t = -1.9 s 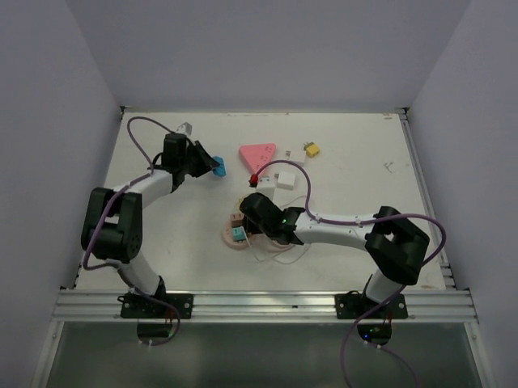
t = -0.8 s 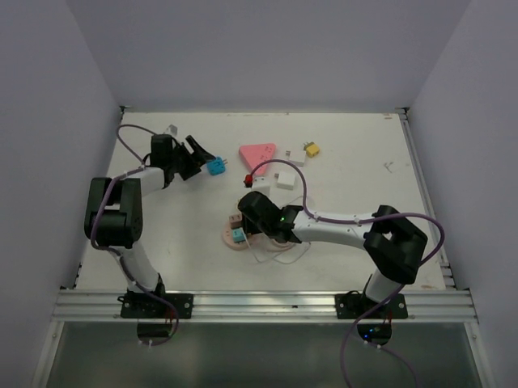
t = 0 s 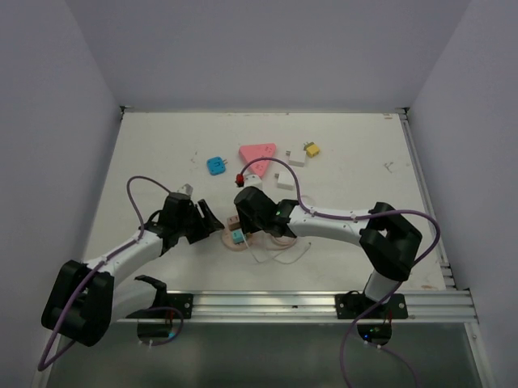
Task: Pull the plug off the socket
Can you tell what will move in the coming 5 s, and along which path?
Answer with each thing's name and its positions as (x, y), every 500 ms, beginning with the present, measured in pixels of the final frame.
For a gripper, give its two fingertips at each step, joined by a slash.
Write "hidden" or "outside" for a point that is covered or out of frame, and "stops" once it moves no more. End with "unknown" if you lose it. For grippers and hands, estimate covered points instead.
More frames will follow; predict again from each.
round pink socket: (237, 235) (238, 235) (240, 234) (249, 233) (244, 237) (242, 238) (242, 238) (242, 237) (242, 236) (242, 235) (245, 233)
teal plug: (237, 236) (238, 235) (240, 235) (248, 233) (246, 236) (245, 236) (244, 235) hidden hidden hidden hidden
pinkish brown plug: (234, 222) (234, 222) (237, 221) (244, 219) (238, 225) (234, 227) (234, 226) (234, 226) (233, 225) (234, 223) (237, 222)
robot's left gripper: (209, 233)/(223, 226) (219, 235)/(228, 231) (224, 234)/(230, 231) (232, 231)/(238, 228) (215, 242)/(231, 238) (216, 243)/(233, 241) (218, 240)/(234, 238) (220, 242)/(234, 239) (223, 242)/(234, 239) (224, 241)/(234, 238) (228, 238)/(235, 236)
robot's right gripper: (242, 225)/(250, 222) (242, 225)/(250, 222) (245, 225)/(253, 222) (252, 222)/(260, 219) (243, 227)/(247, 221) (239, 224)/(245, 208) (240, 215)/(251, 196) (248, 242)/(259, 224) (241, 240)/(251, 227) stops

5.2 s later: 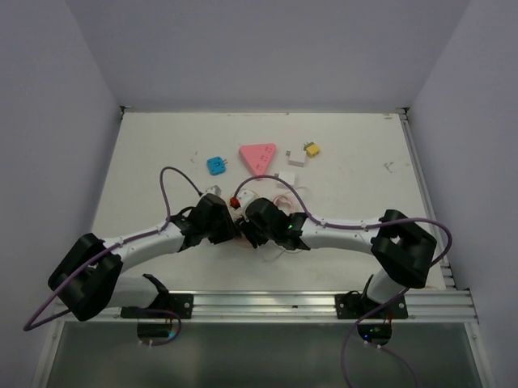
round pink socket: (248, 232) (258, 230) (265, 230) (267, 228) (265, 230) (256, 230) (250, 228) (247, 225) (245, 224) (244, 222) (243, 220)
pinkish brown plug: (240, 221) (250, 217) (258, 217) (259, 216) (258, 217) (250, 216) (245, 215) (243, 213) (242, 211) (239, 209) (238, 206)
robot's left gripper: (232, 237)/(238, 235) (241, 234)/(248, 232) (249, 234)/(254, 233) (252, 233)/(256, 232) (243, 237)/(251, 234) (222, 251)/(233, 245) (227, 247)/(237, 238) (232, 243)/(239, 235) (232, 241)/(238, 233) (234, 236)/(239, 230) (234, 233)/(238, 227)
robot's right gripper: (246, 236)/(254, 227) (254, 233)/(264, 225) (262, 233)/(272, 224) (266, 232)/(275, 224) (262, 234)/(271, 226) (251, 226)/(261, 220) (247, 226)/(257, 221) (245, 227)/(255, 221) (242, 226)/(252, 220) (241, 225)/(252, 219) (238, 224)/(248, 218)

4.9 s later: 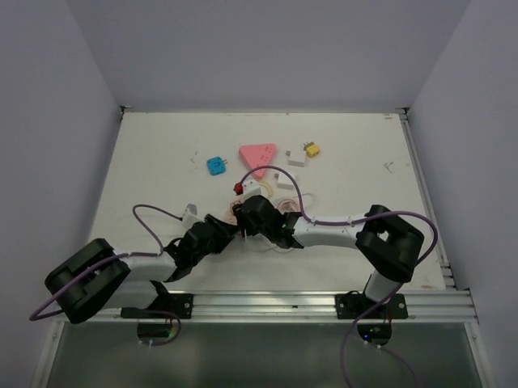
round pink socket: (242, 221) (245, 217) (253, 216) (257, 216) (259, 216) (258, 215) (258, 214) (256, 215) (255, 215) (255, 215) (250, 218)
teal plug: hidden hidden hidden hidden (231, 198) hidden (331, 211) (332, 210) (332, 214) (342, 229) (342, 230)
pinkish brown plug: (237, 207) (240, 204) hidden hidden hidden (255, 204) (254, 204) (253, 204) (252, 204) (252, 204) (247, 206)
robot's left gripper: (233, 234)/(239, 226) (240, 227)/(240, 227) (249, 227)/(249, 226) (252, 230)/(252, 230) (254, 228)/(254, 228) (253, 228)/(253, 228) (252, 228)/(252, 228) (249, 228)/(249, 228) (248, 228)/(249, 227) (248, 228)/(249, 227) (239, 234)/(244, 229)
robot's right gripper: (238, 224)/(248, 218) (241, 221)/(251, 216) (249, 221)/(259, 214) (253, 224)/(263, 217) (226, 201)/(237, 194) (279, 185)/(292, 182) (323, 204)/(335, 205) (318, 205)/(342, 207) (322, 201)/(350, 203) (337, 200)/(367, 202) (290, 204)/(315, 197)

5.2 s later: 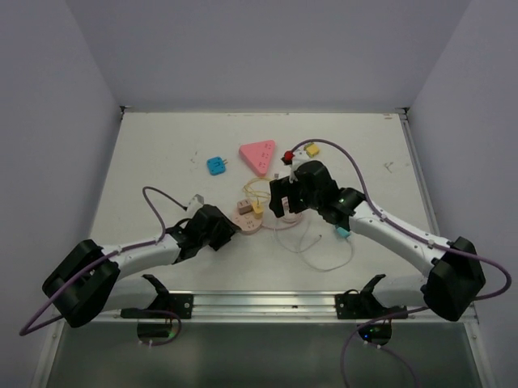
round pink socket: (248, 220) (249, 219) (252, 218) (256, 216) (264, 214) (268, 212) (268, 212) (264, 217) (250, 225) (245, 229) (244, 231)
pinkish brown plug: (244, 207) (245, 207) (247, 206) (251, 204) (258, 204) (264, 203) hidden (257, 207) (243, 214) (238, 217) (238, 218)
robot's left gripper: (230, 237)/(239, 228) (231, 226)/(242, 218) (236, 224)/(246, 218) (239, 224)/(247, 218) (246, 223)/(253, 218) (254, 221)/(260, 216) (253, 221)/(259, 216) (251, 222)/(256, 218) (219, 234)/(240, 227) (216, 225)/(239, 226) (216, 221)/(239, 223)
robot's right gripper: (270, 205)/(293, 195) (255, 209)/(275, 199) (256, 214)/(270, 207) (258, 207)/(265, 204) (265, 207)/(273, 204) (272, 205)/(280, 202) (272, 206)/(279, 203) (269, 207)/(277, 204) (251, 212)/(257, 208) (246, 219)/(251, 213) (245, 218)/(264, 205)

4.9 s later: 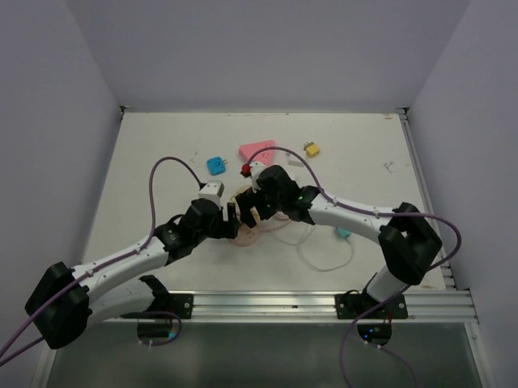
round pink socket: (244, 231) (244, 230) (242, 229) (236, 226) (235, 224) (242, 224) (252, 224) (255, 223) (250, 222) (244, 221) (240, 217)
yellow plug with cable: (253, 216) (250, 216) (246, 213) (242, 211) (241, 209) (247, 209) (256, 209) (258, 207) (256, 205) (249, 203) (241, 199)
white charger: (286, 180) (286, 180) (286, 180) (286, 180) (286, 180) (286, 180) (285, 178) (283, 174) (282, 171) stops
robot's left gripper: (216, 221)/(239, 223) (217, 220)/(238, 224) (220, 222)/(239, 226) (220, 209)/(239, 215) (223, 208)/(236, 213) (230, 211)/(238, 214) (242, 215)/(250, 216) (244, 214)/(252, 214) (240, 213)/(247, 213) (231, 212)/(239, 212) (225, 201)/(233, 199)
robot's right gripper: (241, 218)/(260, 204) (250, 229)/(264, 222) (248, 226)/(255, 224) (244, 223)/(250, 222) (242, 222)/(246, 220) (251, 221)/(262, 217) (255, 230)/(269, 229) (256, 222)/(269, 222) (255, 219)/(266, 221) (251, 218)/(261, 221) (257, 216)/(263, 218)

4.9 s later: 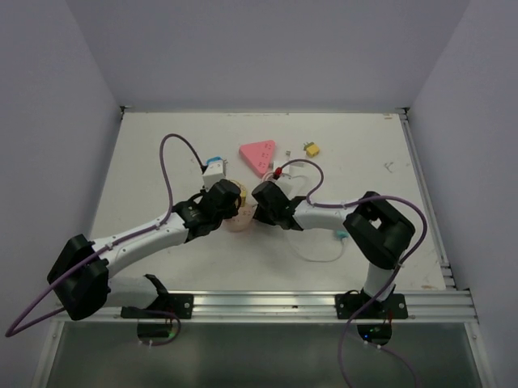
round pink socket: (240, 217) (240, 224) (245, 223) (245, 222) (242, 219) (239, 214) (237, 212) (238, 212) (243, 215) (260, 222) (261, 221)
pinkish brown plug: hidden hidden hidden hidden hidden hidden (207, 183) (188, 180) (196, 181) (197, 187) (197, 187)
yellow plug with cable: (241, 198) (242, 207) (245, 207) hidden hidden hidden (238, 196) (238, 196) (243, 199) (256, 207) (257, 207)
robot's left gripper: (225, 203)/(233, 202) (226, 212)/(234, 211) (233, 213)/(241, 212) (235, 213)/(242, 212) (230, 211)/(238, 211) (233, 194)/(240, 193) (220, 185)/(228, 183) (182, 182)/(188, 178) (191, 181)/(196, 177) (185, 185)/(203, 173) (221, 182)/(241, 187)
robot's right gripper: (257, 217)/(263, 219) (274, 226)/(282, 227) (251, 223)/(253, 222) (241, 225)/(242, 225) (240, 225)/(241, 225) (235, 221)/(237, 221) (234, 219)/(236, 220) (233, 218)/(236, 219) (237, 221)/(242, 221) (256, 229)/(264, 228) (278, 233)/(286, 232)

